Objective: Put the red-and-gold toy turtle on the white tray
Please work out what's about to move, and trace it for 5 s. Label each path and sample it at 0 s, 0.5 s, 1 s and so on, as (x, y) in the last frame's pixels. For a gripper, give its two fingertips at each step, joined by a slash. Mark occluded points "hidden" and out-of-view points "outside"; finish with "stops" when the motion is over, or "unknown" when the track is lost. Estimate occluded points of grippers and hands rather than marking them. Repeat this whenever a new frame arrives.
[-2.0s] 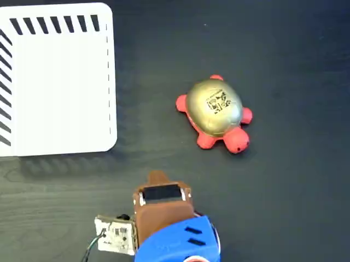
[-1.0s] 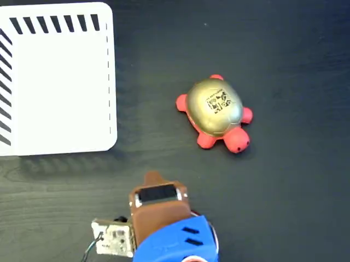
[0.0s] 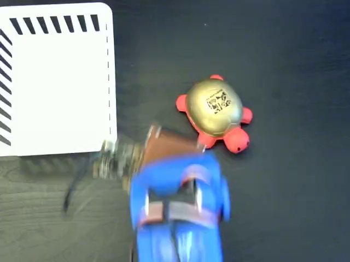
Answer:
red-and-gold toy turtle: (215, 112) (215, 112) (215, 112) (215, 112) (215, 112) (215, 112) (215, 112) (216, 112) (217, 112) (217, 112) (215, 102)
robot gripper: (173, 143)/(173, 150) (198, 105)/(195, 112) (220, 95)/(209, 108) (229, 95)/(200, 121) (224, 93)/(187, 123) (223, 94)/(186, 124) (224, 97)/(187, 124) (230, 96)/(192, 125) (233, 96)/(196, 123) (233, 97)/(197, 122) (231, 86)/(196, 111)

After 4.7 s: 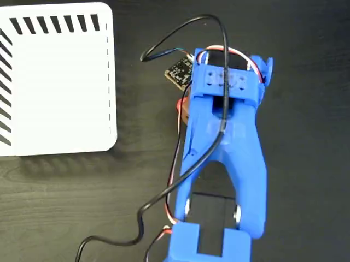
red-and-gold toy turtle: (217, 113) (213, 93) (198, 74) (113, 65) (64, 70) (63, 73) (63, 71) (65, 72) stops
robot gripper: (232, 97)/(198, 122) (229, 76)/(194, 102) (215, 55)/(179, 83) (123, 44)/(96, 80) (71, 49)/(49, 88) (70, 52)/(47, 93) (70, 51)/(44, 99) (65, 45)/(46, 85) (61, 38)/(47, 71) (86, 63)/(79, 88) (131, 110)/(131, 124)

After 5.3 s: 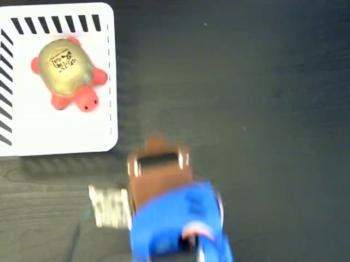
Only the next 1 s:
robot gripper: (155, 135)/(158, 144) (159, 152)/(161, 159) (162, 170)/(165, 175)

